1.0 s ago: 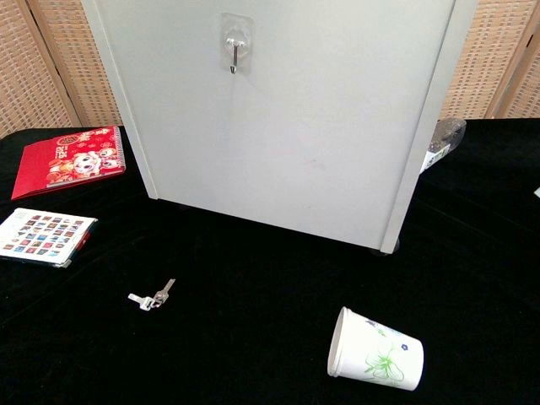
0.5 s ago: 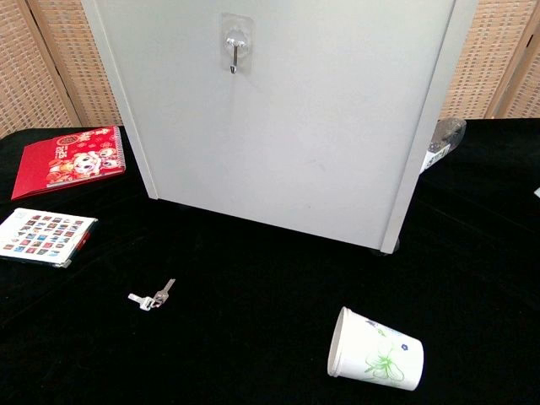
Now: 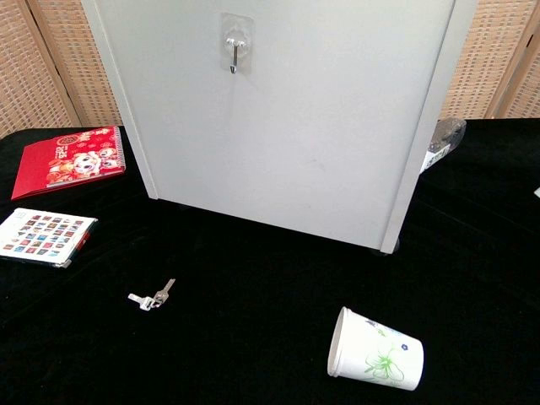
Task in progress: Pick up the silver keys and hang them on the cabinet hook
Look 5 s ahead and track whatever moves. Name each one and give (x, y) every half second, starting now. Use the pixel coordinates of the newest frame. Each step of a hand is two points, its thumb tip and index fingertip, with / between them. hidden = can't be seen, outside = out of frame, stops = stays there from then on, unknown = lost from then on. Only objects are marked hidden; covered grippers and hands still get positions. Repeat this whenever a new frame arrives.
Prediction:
silver keys: (154, 298) (154, 298) (154, 298) (154, 298) (154, 298) (155, 297) (157, 296) (159, 295) (160, 292) (157, 230) (176, 170)
five-fingered robot hand: outside (14, 267)/(43, 233) (104, 290)/(115, 282) (136, 297)/(142, 289) (140, 300)/(143, 294) (146, 307)/(152, 298) (149, 310)/(156, 299) (150, 308)/(157, 298) (153, 294)/(158, 289) (147, 225)/(152, 224) (160, 159)/(167, 159)

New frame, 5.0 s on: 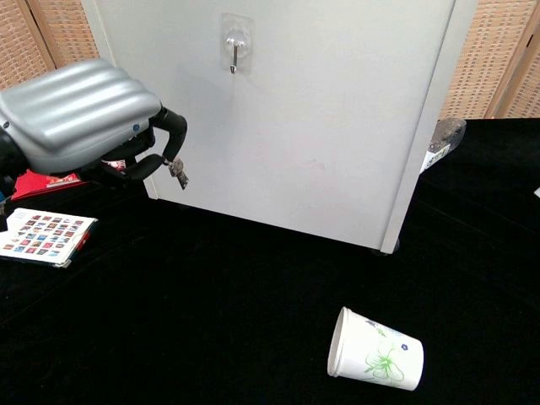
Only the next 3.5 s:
silver keys: (176, 170) (209, 115) (243, 84) (237, 81) (237, 73) (241, 77) (235, 81) (229, 81)
five-fingered robot hand: (160, 159)/(167, 159) (192, 98)/(200, 99) (227, 64)/(235, 65) (226, 62)/(232, 64) (232, 57)/(239, 57) (236, 54)/(244, 57) (229, 58)/(237, 62) (217, 66)/(224, 60)

